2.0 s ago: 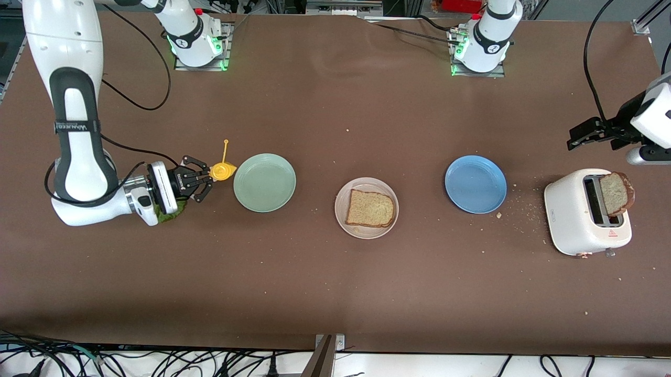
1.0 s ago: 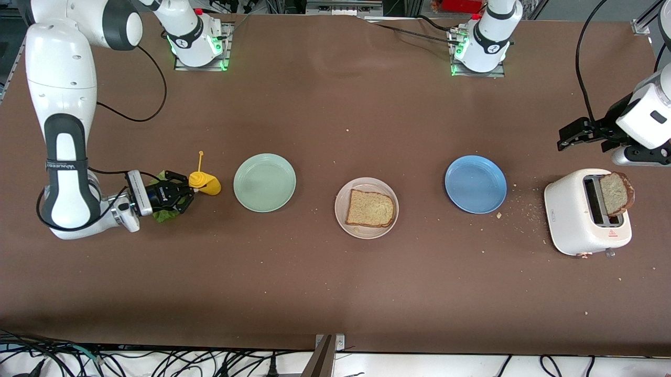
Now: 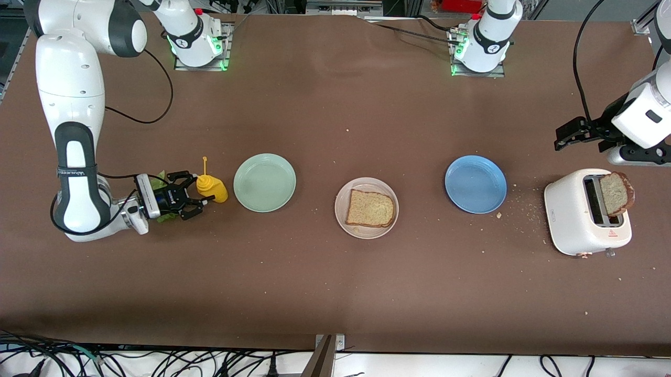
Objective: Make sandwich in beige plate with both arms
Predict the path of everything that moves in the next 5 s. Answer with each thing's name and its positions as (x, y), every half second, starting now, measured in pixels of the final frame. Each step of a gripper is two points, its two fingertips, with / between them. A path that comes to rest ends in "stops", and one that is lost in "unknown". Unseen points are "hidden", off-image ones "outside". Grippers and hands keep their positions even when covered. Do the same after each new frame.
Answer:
robot's right gripper: (214, 195)/(207, 176) (192, 205)/(182, 176) (125, 210)/(129, 177) (113, 210)/(135, 185) (131, 209)/(161, 199) (139, 209)/(169, 204) (141, 210)/(170, 206) (152, 209)/(170, 207) (157, 212)/(162, 211) (145, 211)/(149, 211) (156, 193)/(160, 192)

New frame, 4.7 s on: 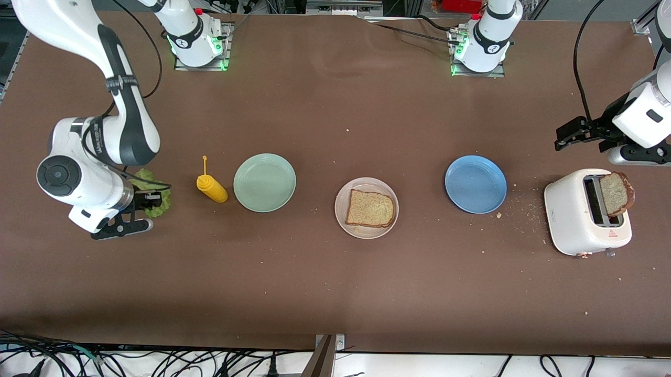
green lettuce leaf: (151, 194) hidden hidden hidden (362, 176) (368, 188) (363, 202) (363, 206) (364, 209) stops
robot's right gripper: (147, 207)/(150, 206) (170, 183)/(174, 181) (241, 159)/(245, 157) (319, 168)/(323, 166) (354, 183)/(357, 181) (362, 194)/(365, 193) (356, 210)/(359, 208) (356, 217)/(359, 216) (361, 217)/(364, 216) (362, 221)/(365, 220) (354, 226)/(373, 216)

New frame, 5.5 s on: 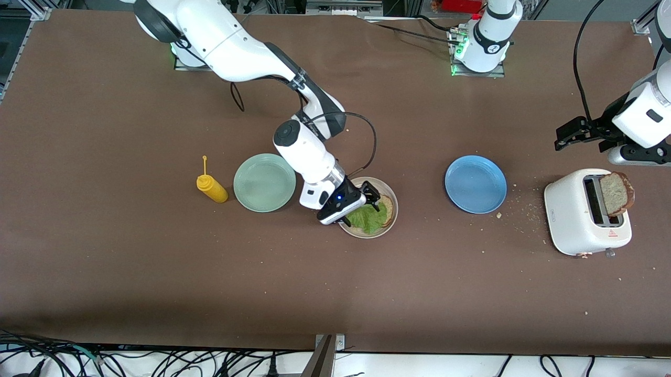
robot's left gripper: (557, 146)/(598, 148) (557, 146)/(598, 148) (557, 146)/(598, 148) (557, 146)/(598, 148) (560, 146)/(601, 148) (566, 148)/(607, 148) (593, 163)/(632, 160) (624, 191)/(662, 192) (606, 199)/(633, 200) (620, 195)/(625, 195) (633, 185)/(637, 185)
robot's right gripper: (350, 226)/(376, 212) (314, 209)/(341, 197) (248, 191)/(279, 182) (183, 193)/(214, 181) (133, 178)/(167, 170) (106, 146)/(143, 143) (85, 124)/(124, 123) (72, 127)/(113, 125) (70, 129)/(112, 128) (74, 133)/(115, 131) (75, 133)/(116, 131)

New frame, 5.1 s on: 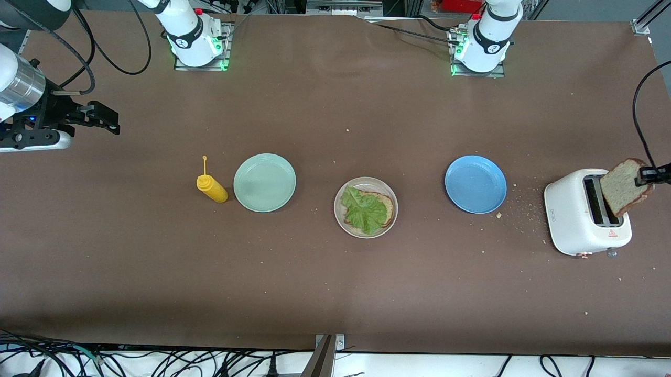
bread slice with dark crust: (626, 186) (619, 165) (555, 155) (476, 161) (411, 183) (383, 204) (372, 210) stops
robot's left gripper: (636, 182)/(640, 182) (642, 162)/(646, 163) (572, 155)/(575, 156) (472, 150)/(475, 150) (418, 186)/(419, 186) (396, 209)/(397, 210) (382, 213)/(383, 214) (382, 215)/(387, 221) (394, 215)/(406, 228) (410, 211)/(429, 225) (467, 185)/(498, 200)

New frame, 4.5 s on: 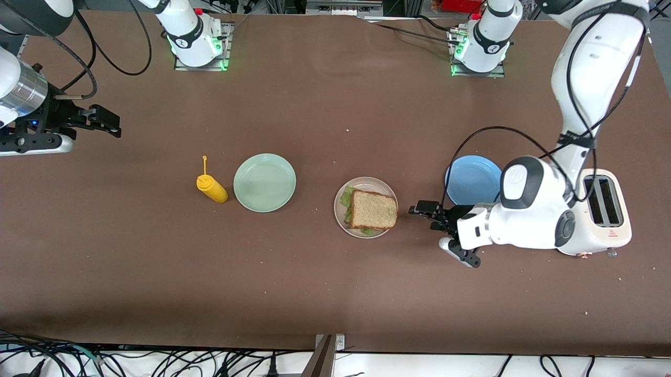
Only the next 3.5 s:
robot's left gripper: (411, 210)/(431, 224) (470, 183)/(503, 198) (507, 167)/(548, 179) (526, 164)/(569, 173) (533, 150)/(577, 157) (533, 147)/(576, 153) (533, 146)/(575, 149) (532, 137)/(574, 140)

